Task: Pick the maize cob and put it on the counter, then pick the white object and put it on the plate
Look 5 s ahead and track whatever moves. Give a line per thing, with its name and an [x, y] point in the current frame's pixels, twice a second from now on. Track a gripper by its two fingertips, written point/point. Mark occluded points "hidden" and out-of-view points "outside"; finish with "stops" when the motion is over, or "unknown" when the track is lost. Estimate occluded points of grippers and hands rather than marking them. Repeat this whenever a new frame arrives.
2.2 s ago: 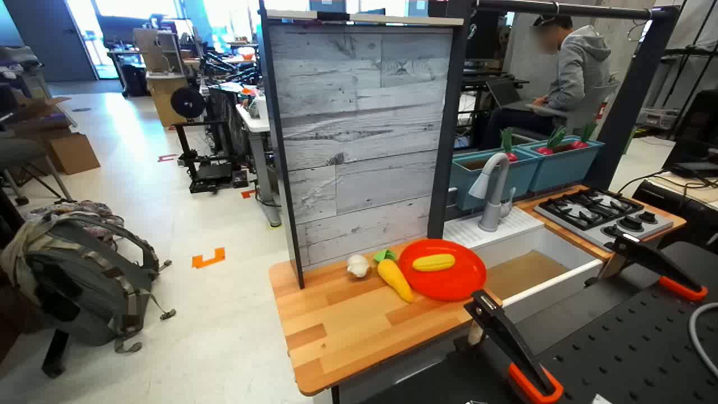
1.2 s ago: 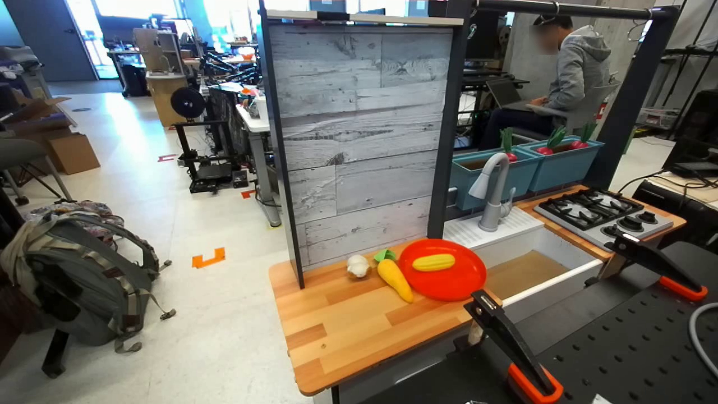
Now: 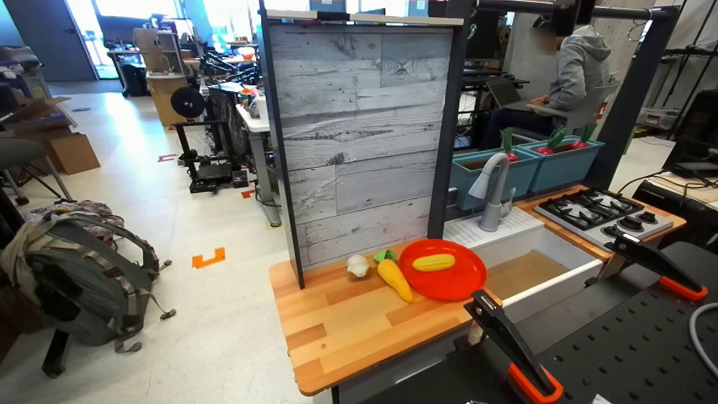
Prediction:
gripper: [580, 23]/[563, 34] [548, 97]/[541, 108] [546, 97]/[536, 108] [524, 105]/[513, 118] [489, 144]/[482, 164] [468, 187]/[465, 211] [459, 219]/[456, 243] [451, 242]/[447, 266] [447, 256]/[445, 274] [446, 262]/[445, 271] [448, 258]/[448, 267]

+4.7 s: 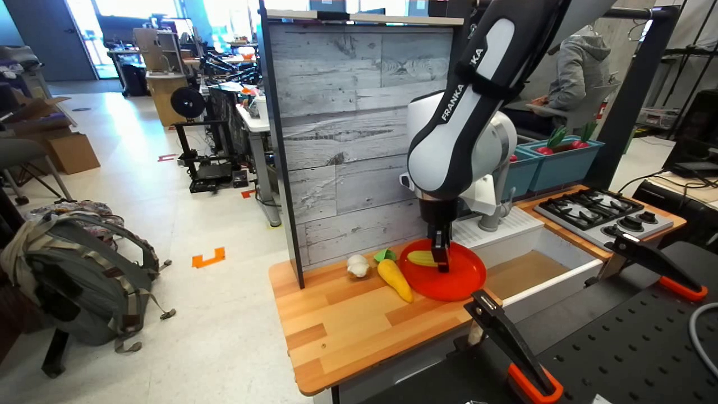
yellow maize cob: [427, 259] [423, 251] [407, 263] [389, 283] [383, 295] [376, 308] stops
gripper: [445, 262]/[444, 270] [448, 253]/[447, 262] [425, 258]/[425, 269] [408, 281]/[409, 293] [398, 300]/[399, 312] [390, 296]/[393, 321] [383, 283]/[385, 316] [382, 257]/[381, 290] [388, 231]/[376, 258] [393, 234]/[378, 260] [385, 250]/[370, 277]

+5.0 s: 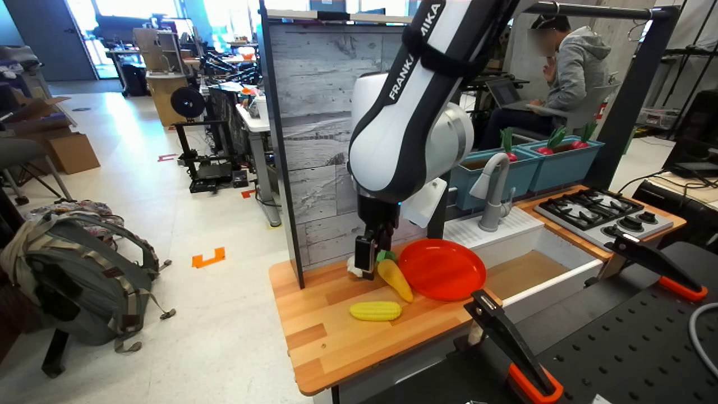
white toy garlic: [358, 266] [358, 266] [356, 268] [355, 269] [359, 262] [372, 257] [404, 256] [437, 255] [448, 258] [449, 262] [450, 267]
gripper: [385, 250]/[370, 277] [371, 256]/[354, 283] [363, 267]/[351, 286] [359, 275]/[356, 281] [358, 272]/[356, 277] [378, 248]/[376, 253] [422, 238]/[420, 242] [451, 248]/[449, 252] [457, 264]/[453, 271] [461, 254]/[448, 273] [462, 234]/[448, 256]

